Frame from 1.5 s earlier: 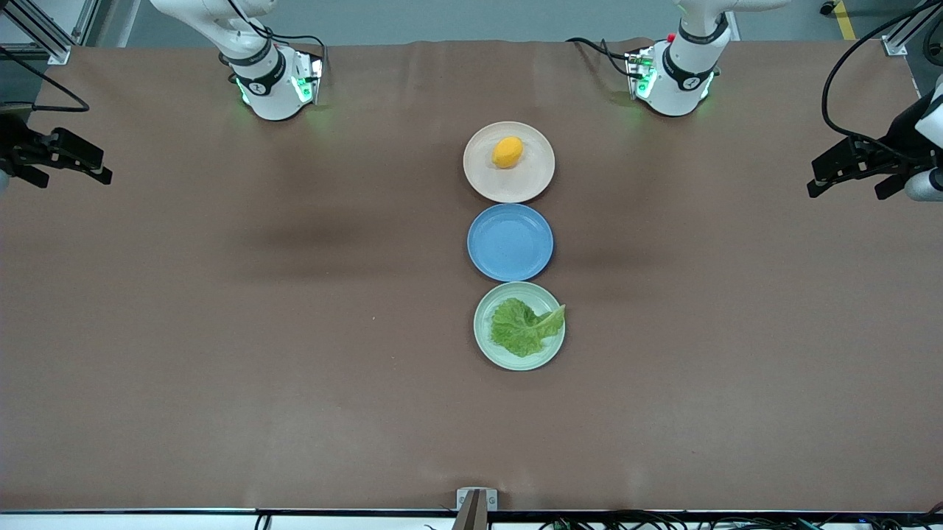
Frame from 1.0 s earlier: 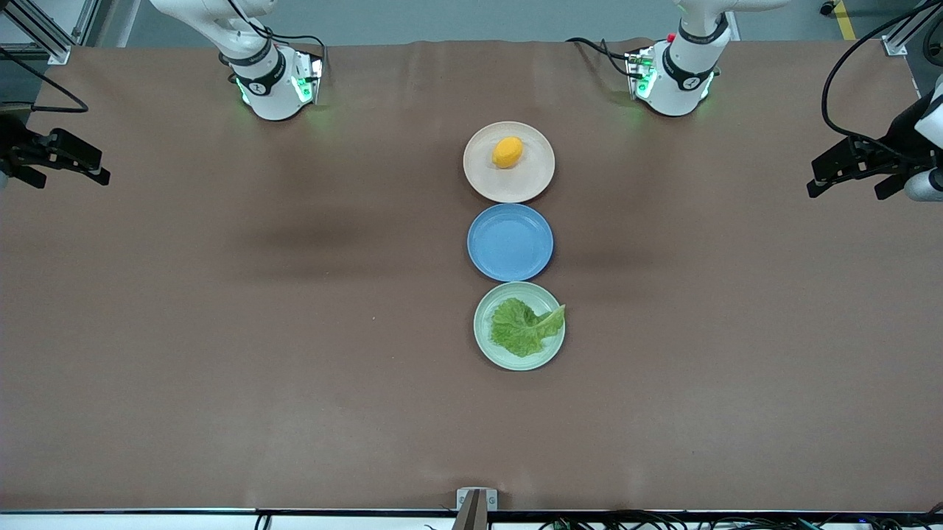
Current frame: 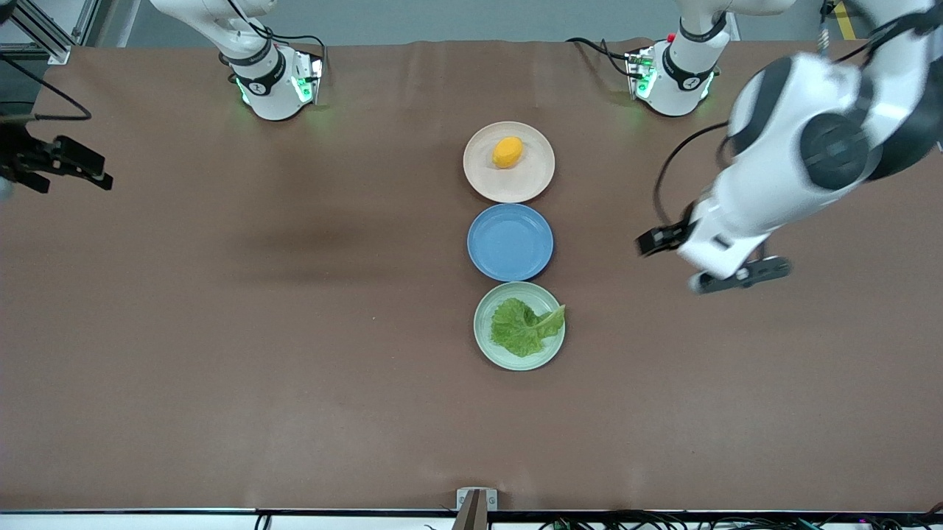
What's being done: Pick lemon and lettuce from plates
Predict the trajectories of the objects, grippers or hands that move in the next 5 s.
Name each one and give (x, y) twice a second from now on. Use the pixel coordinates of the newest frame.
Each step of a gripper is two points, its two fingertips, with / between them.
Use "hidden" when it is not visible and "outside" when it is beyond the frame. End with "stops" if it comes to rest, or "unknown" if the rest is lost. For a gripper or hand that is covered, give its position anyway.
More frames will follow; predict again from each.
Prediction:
yellow lemon: (507, 152) (507, 152) (507, 152) (507, 152) (507, 152) (507, 152) (507, 152) (507, 152) hidden (407, 216) (315, 257)
green lettuce leaf: (525, 327) (525, 327) (525, 327) (525, 327) (525, 327) (525, 327) (525, 327) (557, 319) (638, 293) (672, 277) (672, 273)
robot's left gripper: (648, 251)/(699, 240) (549, 302)/(584, 276) (506, 323)/(537, 299) (505, 330)/(534, 310) (508, 326)/(528, 312) (513, 322)/(522, 316) (517, 317)/(519, 316) (545, 311)/(547, 309) (639, 284)/(641, 281) (674, 267)/(677, 265) (669, 263)/(671, 261)
robot's right gripper: (50, 188)/(109, 185) (100, 216)/(153, 216) (222, 196)/(269, 209) (377, 162)/(415, 182) (454, 155)/(485, 176) (479, 151)/(507, 172) (490, 147)/(517, 167) (497, 155)/(514, 168) (479, 168)/(500, 181) (397, 224)/(422, 234) (289, 269)/(314, 274)

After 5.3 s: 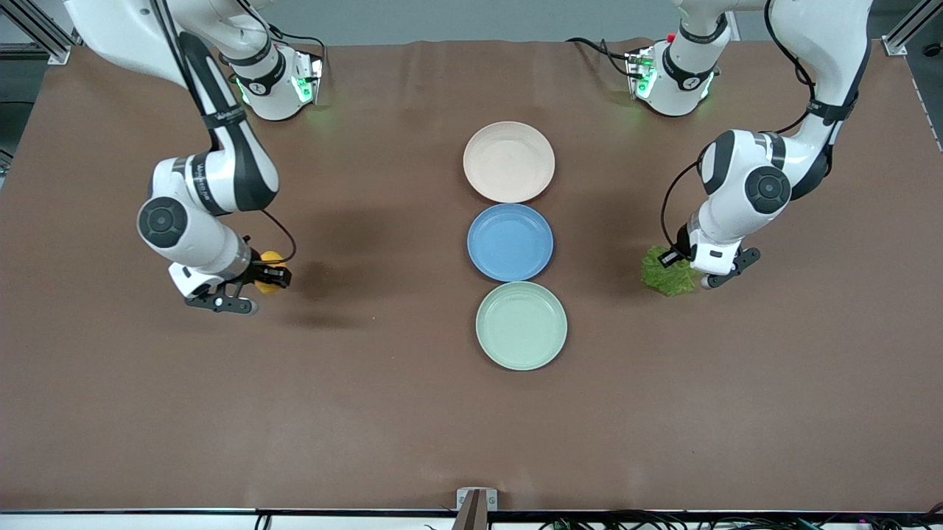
robot's left gripper: (668, 262)/(670, 260) (663, 267)/(673, 260) (674, 268)/(712, 257) (759, 234)/(806, 234) (822, 197)/(881, 198) (829, 193)/(890, 194) stops
robot's right gripper: (256, 281)/(282, 284) (245, 284)/(269, 285) (253, 284)/(277, 285) (248, 284)/(280, 285) (218, 279)/(259, 277) (119, 246)/(168, 246) (68, 233)/(124, 234) (65, 226)/(122, 228) (47, 208)/(105, 211) (52, 188)/(109, 191) (50, 188)/(108, 191)

